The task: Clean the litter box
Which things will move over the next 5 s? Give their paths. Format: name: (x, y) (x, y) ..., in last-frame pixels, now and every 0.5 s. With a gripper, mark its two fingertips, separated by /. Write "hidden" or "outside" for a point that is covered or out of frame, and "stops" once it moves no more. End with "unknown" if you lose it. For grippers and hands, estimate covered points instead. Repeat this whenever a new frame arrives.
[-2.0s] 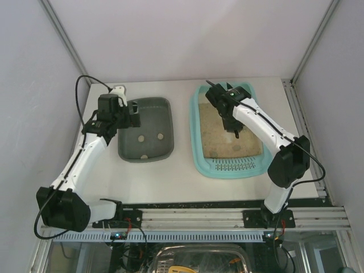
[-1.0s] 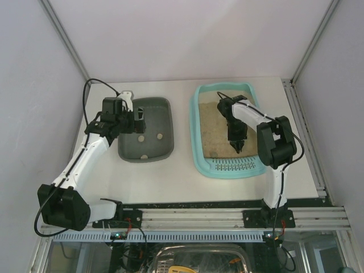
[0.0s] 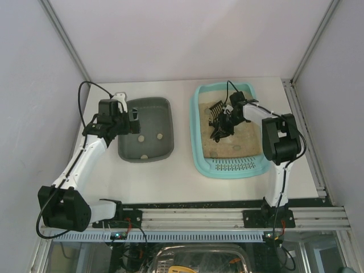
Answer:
black slotted scoop: (217, 118) (213, 112) (218, 120) (230, 128) (232, 123) (228, 119) (228, 120) (227, 120) (233, 121) (230, 118) (222, 121)
beige litter clump: (208, 111) (207, 109) hidden hidden (226, 113) (220, 116) (221, 119) (222, 119) (230, 118) (222, 114) (215, 117)
robot's left gripper: (120, 128)/(139, 127) (121, 129)/(140, 128) (118, 127)/(138, 126) (119, 121)/(138, 126) (114, 117)/(134, 124) (126, 123)/(145, 128) (125, 123)/(144, 128) (133, 120)/(152, 129) (133, 121)/(152, 128) (128, 122)/(148, 127) (125, 126)/(144, 130)
robot's right gripper: (212, 139)/(213, 139) (206, 134)/(208, 135) (209, 145)/(210, 145) (219, 147)/(220, 148) (217, 145)/(217, 145) (220, 139)/(220, 139) (222, 142)/(222, 142) (217, 141)/(217, 142) (223, 140)/(223, 141) (219, 136)/(219, 137) (216, 136)/(216, 138)

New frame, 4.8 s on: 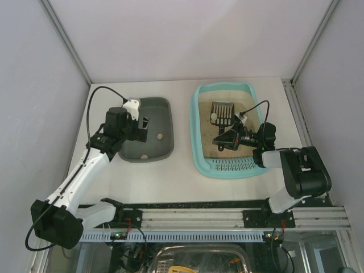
black slotted scoop: (222, 121) (221, 119) (199, 112) (174, 111) (161, 126) (183, 116) (222, 106) (249, 138) (252, 141) (250, 137) (245, 138)
beige litter clump: (214, 117) (217, 117) (195, 112) (170, 112) (149, 137) (137, 154) stops
robot's left gripper: (126, 126)/(146, 131) (122, 128)/(142, 130) (115, 120)/(135, 118) (109, 126)/(126, 117) (99, 126)/(114, 114) (102, 124)/(116, 112) (113, 121)/(130, 113) (126, 124)/(143, 118) (132, 125)/(149, 121) (131, 129)/(148, 125) (129, 131)/(147, 127)
robot's right gripper: (214, 139)/(213, 140) (212, 139)/(212, 140) (199, 132)/(200, 133) (174, 135)/(175, 135) (172, 149)/(174, 148) (176, 149)/(178, 148) (233, 134)/(235, 134) (245, 160)/(247, 161) (245, 164)/(247, 165) (239, 154)/(241, 155) (233, 157)/(235, 158)

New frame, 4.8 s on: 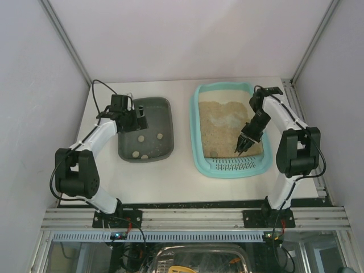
black slotted scoop: (247, 135) (240, 142) (232, 132) (228, 133) (225, 136) (223, 135) (219, 130) (215, 125) (215, 128) (225, 132) (225, 120)
beige litter clump: (237, 148) hidden hidden hidden hidden (208, 126) (207, 126) (206, 125) (206, 125) hidden hidden
robot's left gripper: (130, 130)/(147, 127) (129, 132)/(146, 128) (128, 132)/(146, 128) (127, 132)/(144, 129) (126, 132)/(143, 129) (124, 131)/(141, 129) (122, 132)/(140, 130) (120, 133)/(138, 130) (115, 129)/(134, 127) (117, 133)/(136, 134) (122, 132)/(141, 135)
robot's right gripper: (237, 154)/(238, 155) (228, 164)/(230, 165) (222, 151)/(224, 152) (219, 150)/(221, 151) (218, 159)/(219, 159) (220, 157)/(222, 158) (218, 154)/(220, 155) (210, 148)/(211, 149) (207, 150)/(208, 151) (215, 151)/(216, 151) (213, 137)/(213, 138)

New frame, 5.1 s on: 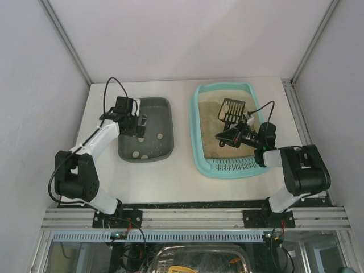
black slotted scoop: (230, 118) (226, 121) (224, 124) (223, 126) (218, 125) (198, 112) (167, 114) (153, 119) (179, 97) (243, 87) (268, 103)
beige litter clump: (226, 109) (222, 116) (218, 122) (222, 124) (219, 122) (194, 111) (163, 115) (142, 129) (132, 142) hidden hidden
robot's left gripper: (122, 132)/(141, 135) (121, 132)/(139, 135) (122, 133)/(141, 135) (123, 132)/(141, 135) (124, 133)/(142, 135) (121, 123)/(139, 122) (104, 125)/(117, 114) (99, 129)/(112, 116) (110, 125)/(125, 114) (153, 115)/(172, 115) (181, 124)/(200, 128)
robot's right gripper: (216, 135)/(216, 136) (211, 139)/(210, 139) (211, 147)/(211, 147) (217, 143)/(217, 144) (208, 144)/(208, 145) (194, 136)/(195, 137) (171, 147)/(172, 147) (165, 142)/(167, 141) (180, 124)/(182, 123) (236, 109)/(237, 109) (247, 126)/(249, 126)

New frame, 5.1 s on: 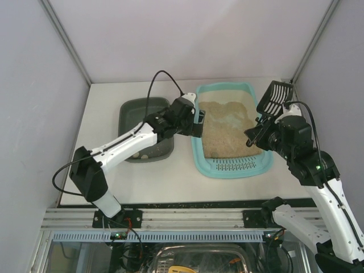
black slotted scoop: (271, 107) (276, 109) (287, 110) (290, 112) (282, 120) (263, 129) (249, 138) (233, 140) (219, 139) (215, 141) (212, 142)
teal litter box: (230, 130) (230, 130) (220, 133) (225, 152) (233, 156) (235, 150) (236, 147) stops
dark grey bin: (146, 130) (146, 130) (140, 128) stops
beige litter clump: (135, 154) hidden hidden (127, 150) (127, 150) hidden hidden hidden hidden (127, 150) (127, 150)
beige litter clump: (214, 154) (214, 154) (196, 143) (201, 145) (212, 141) (215, 137) (215, 135) hidden hidden hidden (214, 133)
robot's left gripper: (183, 127)/(202, 131) (192, 131)/(203, 135) (195, 111)/(196, 112) (219, 115)/(219, 118) (241, 120)/(240, 123) (240, 106)/(241, 114) (214, 72)/(225, 88) (187, 81)/(202, 85) (190, 97)/(204, 98) (188, 101)/(201, 103) (186, 101)/(200, 104)
robot's right gripper: (247, 131)/(249, 132) (250, 132)/(252, 133) (257, 127)/(258, 129) (260, 130)/(262, 131) (259, 139)/(261, 141) (238, 152)/(239, 153) (229, 142)/(229, 144) (213, 143)/(213, 145) (201, 134)/(201, 136) (197, 145)/(197, 147) (196, 144)/(196, 146)

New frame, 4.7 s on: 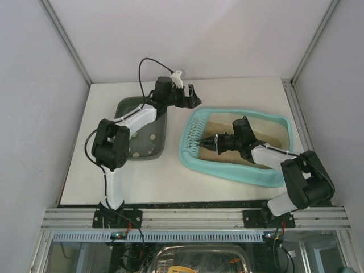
black slotted scoop: (214, 142) (212, 142) (215, 142) (221, 144) (224, 146) (223, 148) (222, 147) (222, 148) (223, 149) (226, 146) (230, 140)
teal litter box: (236, 147) (237, 149) (238, 152) (239, 153) stops
beige litter clump: hidden (215, 132) (218, 132) (224, 134) (226, 135) (225, 136) (224, 135) (223, 136) (222, 138) (225, 140) (230, 132)
robot's left gripper: (187, 100)/(201, 102) (185, 101)/(199, 104) (185, 101)/(199, 104) (185, 101)/(199, 104) (184, 105)/(198, 108) (184, 106)/(197, 110) (185, 108)/(197, 112) (183, 109)/(195, 113) (181, 109)/(193, 113) (180, 109)/(192, 113) (175, 107)/(187, 113)
robot's right gripper: (196, 143)/(196, 145) (197, 142)/(197, 144) (203, 143)/(203, 145) (211, 146)/(211, 147) (212, 156)/(212, 157) (212, 159)/(212, 160) (211, 159)/(211, 160) (212, 161)/(212, 162) (214, 165)/(214, 166) (216, 163)/(216, 164) (219, 161)/(220, 161)

